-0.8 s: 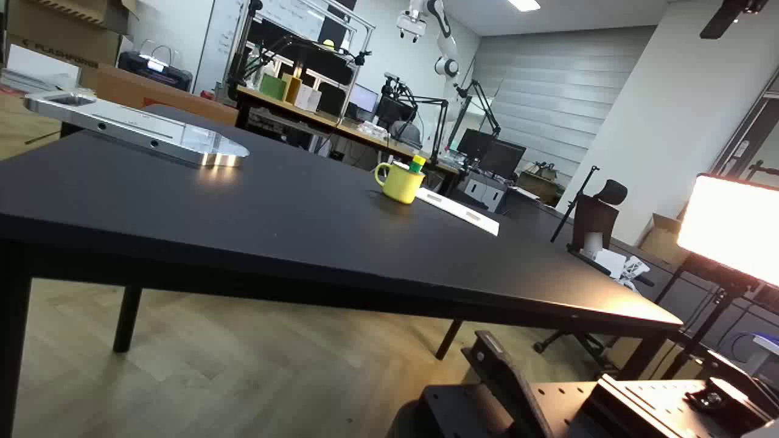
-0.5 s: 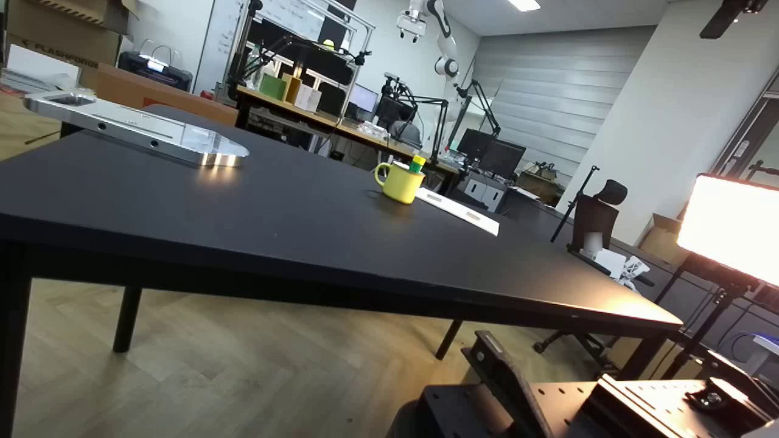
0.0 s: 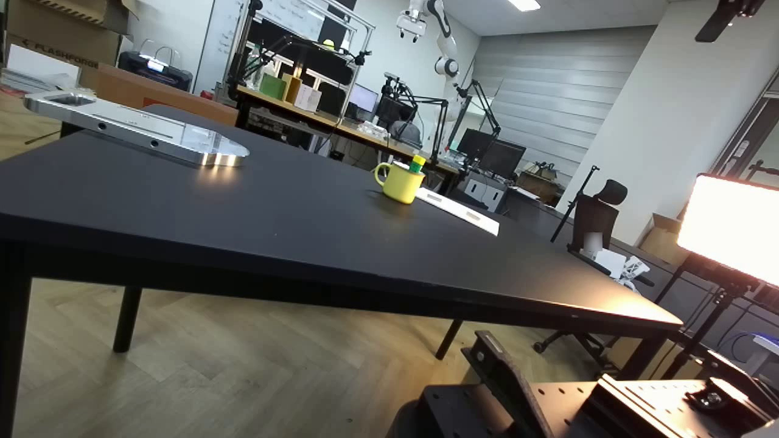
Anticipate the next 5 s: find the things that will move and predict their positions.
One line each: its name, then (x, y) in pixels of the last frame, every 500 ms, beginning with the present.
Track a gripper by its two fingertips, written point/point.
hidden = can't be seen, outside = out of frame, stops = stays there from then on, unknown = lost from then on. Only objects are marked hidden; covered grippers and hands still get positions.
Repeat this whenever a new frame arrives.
gripper: (701, 39)/outside (627, 90)/(603, 62) (560, 109)/(539, 92) (512, 117)/(493, 101) (509, 115)/(491, 99) (506, 117)/(488, 106) (466, 128)/(449, 119) (441, 141)/(423, 132) (431, 155)/(413, 146) (429, 164)/(412, 155) (422, 169)/(411, 163)

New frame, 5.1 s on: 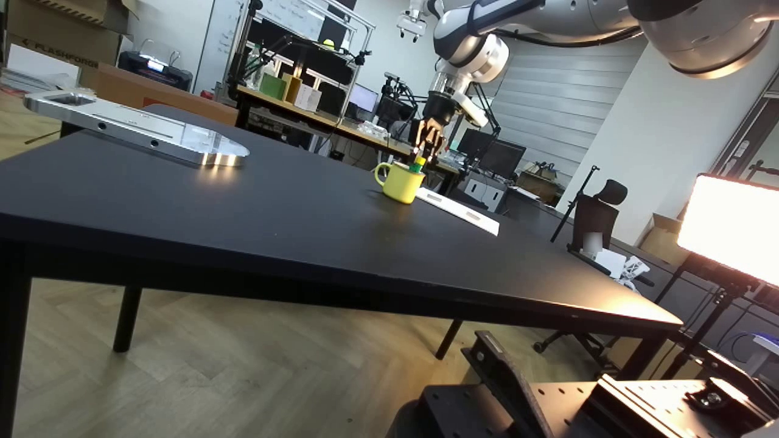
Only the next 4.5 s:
green and yellow glue stick: (410, 176) (419, 163) (430, 150) (447, 143) (466, 149) (487, 176) (505, 207) (513, 221) (514, 225) (516, 229)
gripper: (420, 168)/(411, 163) (422, 161)/(416, 156) (437, 138)/(431, 133) (451, 124)/(445, 120) (474, 135)/(468, 130) (496, 165)/(489, 162) (514, 196)/(507, 193) (521, 209)/(513, 206) (523, 214)/(515, 211) (524, 216)/(516, 213)

